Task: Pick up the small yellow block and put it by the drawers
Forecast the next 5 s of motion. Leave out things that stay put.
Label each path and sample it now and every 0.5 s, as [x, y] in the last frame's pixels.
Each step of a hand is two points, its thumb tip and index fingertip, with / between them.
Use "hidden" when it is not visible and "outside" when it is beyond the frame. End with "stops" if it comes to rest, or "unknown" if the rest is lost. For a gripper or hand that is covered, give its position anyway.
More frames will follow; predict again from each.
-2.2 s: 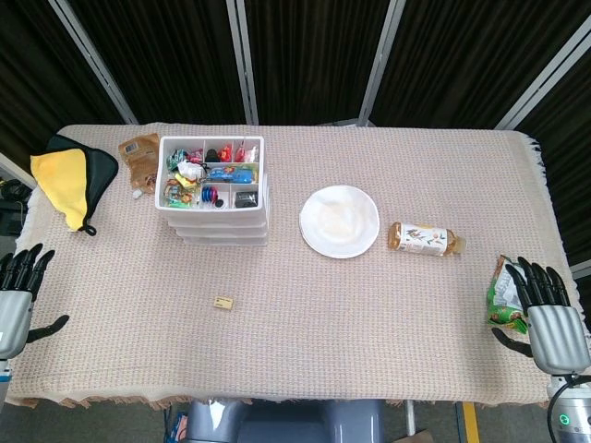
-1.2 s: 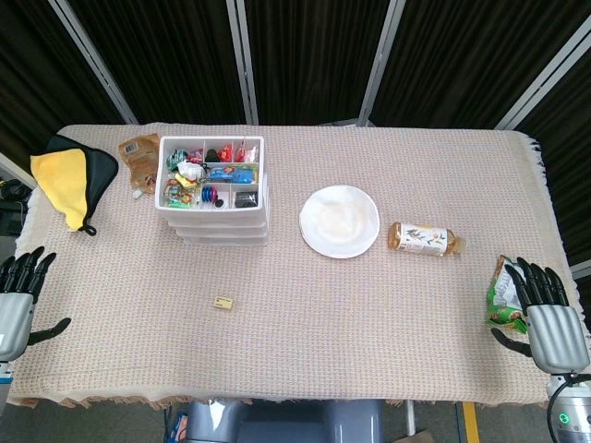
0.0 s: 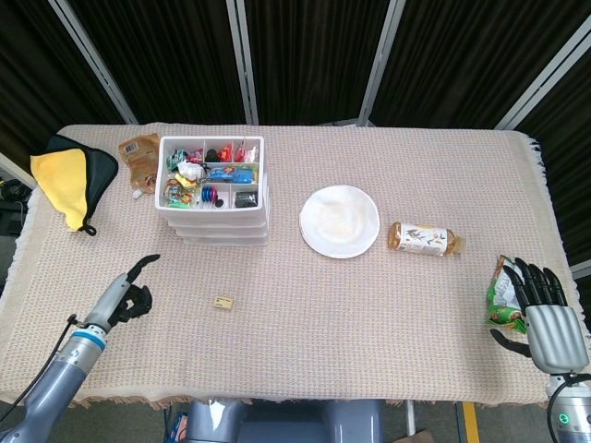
left robot hand: [146, 287]/[160, 256] [176, 275]/[189, 250] [192, 267]/[201, 245] [211, 262]/[219, 243] [219, 260]/[227, 242] [225, 259]/[234, 243] [227, 258]/[236, 243] [227, 257]/[235, 242] [231, 256]/[241, 242] [234, 258]/[244, 244] [235, 264]/[245, 250]

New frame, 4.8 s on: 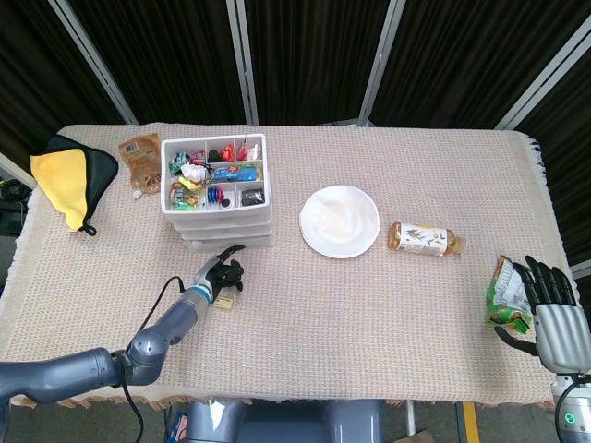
clear plastic drawer: [230, 232] [231, 241] [232, 243] [232, 243] [232, 243] [233, 245] [235, 249] [235, 257] stops
left robot hand: [235, 260]/[245, 246] [235, 270]/[246, 256] [226, 280]/[240, 263] [221, 279]/[235, 257] [211, 276]/[222, 251] [204, 278]/[213, 254] [206, 284]/[216, 266] [202, 291]/[212, 273] [218, 303]/[223, 260] [206, 322]/[213, 295] [200, 318]/[205, 294]

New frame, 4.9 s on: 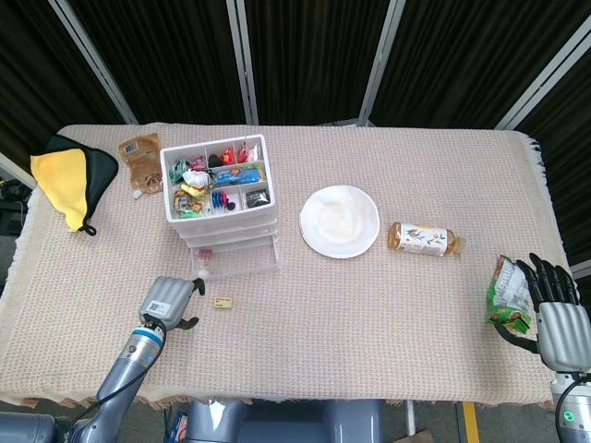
small yellow block: [223, 303] [223, 303] [223, 303] [228, 300] [232, 278] [221, 262] [218, 262] [218, 264] [218, 264] [218, 264] [216, 256]
left robot hand: [198, 319]/[202, 294] [211, 315]/[216, 292] [219, 312]/[223, 294] [226, 307]/[230, 293] [230, 285]/[234, 270] [220, 270]/[223, 255] [216, 271]/[222, 254] [216, 276]/[227, 269] [226, 307]/[234, 308] [232, 308]/[240, 309] [228, 298]/[236, 296]
right robot hand: [495, 323]/[517, 261] [496, 321]/[522, 259] [496, 320]/[523, 259] [496, 320]/[523, 258] [497, 319]/[526, 257] stops

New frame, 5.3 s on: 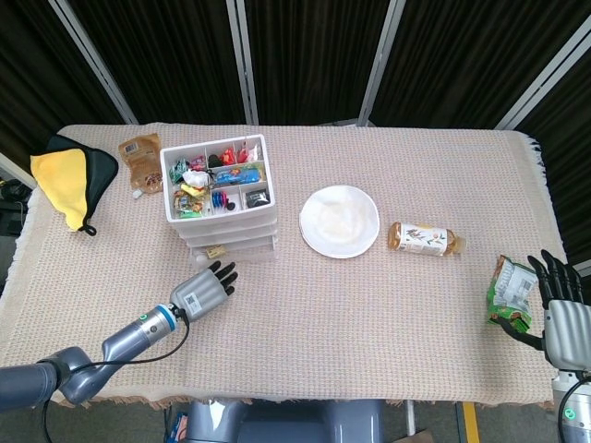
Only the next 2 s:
clear plastic drawer: [234, 246] [232, 236] stops
left robot hand: [225, 292]/[234, 289] [212, 282]/[220, 278] [204, 281]/[214, 274] [175, 296]/[188, 265] [136, 310]/[150, 252]

